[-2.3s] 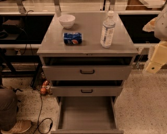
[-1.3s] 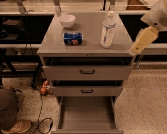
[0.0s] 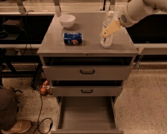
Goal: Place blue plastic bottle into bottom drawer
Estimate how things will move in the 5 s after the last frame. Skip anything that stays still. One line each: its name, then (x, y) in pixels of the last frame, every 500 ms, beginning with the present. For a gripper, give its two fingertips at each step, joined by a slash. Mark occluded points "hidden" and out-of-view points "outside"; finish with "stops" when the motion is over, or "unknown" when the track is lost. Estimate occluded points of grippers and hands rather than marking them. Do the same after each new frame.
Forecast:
clear plastic bottle with white cap: (108, 31) (108, 31) (108, 31) (106, 31) (109, 30) (114, 30) (116, 33) (119, 39) (121, 44) (119, 65) (119, 80)
robot gripper with yellow fingers: (102, 36)/(110, 17) (99, 35)/(108, 18) (97, 33)/(106, 18) (99, 31)/(103, 23) (103, 31)/(106, 24) (108, 31)/(110, 24) (111, 35)/(113, 27) (113, 42)/(115, 33) (115, 48)/(116, 38) (112, 69)/(115, 60) (112, 83)/(116, 75)

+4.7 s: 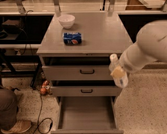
clear plastic bottle with white cap: (118, 72) (119, 80) (116, 94) (111, 113) (110, 119) (108, 119) (100, 118) (92, 117) (87, 118) (85, 117) (82, 115)
robot gripper with yellow fingers: (112, 76)/(115, 67) (112, 83)/(116, 75) (109, 97)/(114, 89) (105, 116)/(109, 109) (103, 121)/(108, 114) (100, 120)/(105, 114) (94, 119)/(99, 113) (86, 119)/(90, 113) (82, 119)/(85, 114) (81, 119)/(84, 113) (78, 117)/(80, 110)

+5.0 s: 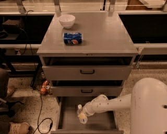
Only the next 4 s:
clear plastic bottle with white cap: (82, 115) (78, 114) (75, 113) (73, 113) (72, 114) (72, 114) stops
robot gripper with yellow fingers: (78, 117)/(80, 110) (74, 116)/(76, 110) (72, 116)/(74, 109) (70, 116)/(72, 108) (69, 117)/(71, 109) (69, 117)/(71, 109) (68, 118)/(71, 108) (70, 120)/(75, 105) (71, 123)/(80, 102)

